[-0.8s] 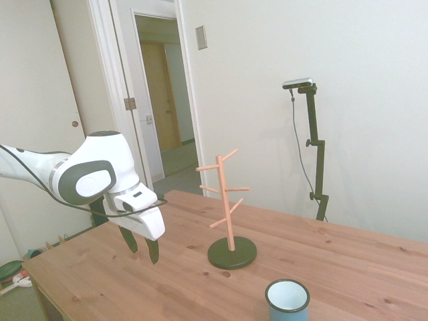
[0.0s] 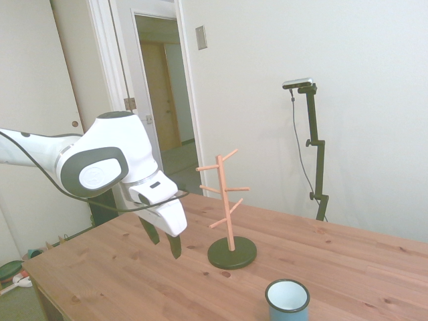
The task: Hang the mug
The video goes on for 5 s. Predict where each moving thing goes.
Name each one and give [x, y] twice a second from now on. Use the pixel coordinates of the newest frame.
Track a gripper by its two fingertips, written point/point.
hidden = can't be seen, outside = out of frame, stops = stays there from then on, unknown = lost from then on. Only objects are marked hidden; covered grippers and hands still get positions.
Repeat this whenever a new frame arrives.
blue enamel mug: [288, 308] [288, 308] [288, 308] [288, 308] [288, 308] [288, 308] [288, 308] [288, 308] [285, 305] [280, 298] [277, 286]
gripper: [182, 254]/[163, 241] [233, 255]/[210, 237] [271, 267]/[245, 244] [298, 290]/[270, 261] [304, 308]/[276, 276] [306, 320]/[278, 288] outside/[281, 297] outside/[283, 298] [307, 320]/[287, 299] [296, 302]/[290, 296] [290, 299]/[290, 299]

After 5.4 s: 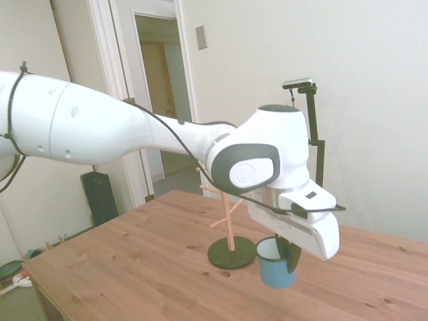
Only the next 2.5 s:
blue enamel mug: [276, 262] [259, 215] [245, 199] [232, 190] [232, 196] [231, 203]
gripper: [290, 270]/[290, 270] [273, 217]/[273, 217] [258, 199]/[258, 199] [244, 188]/[244, 188] [237, 187]/[237, 187] [242, 204]/[242, 204]

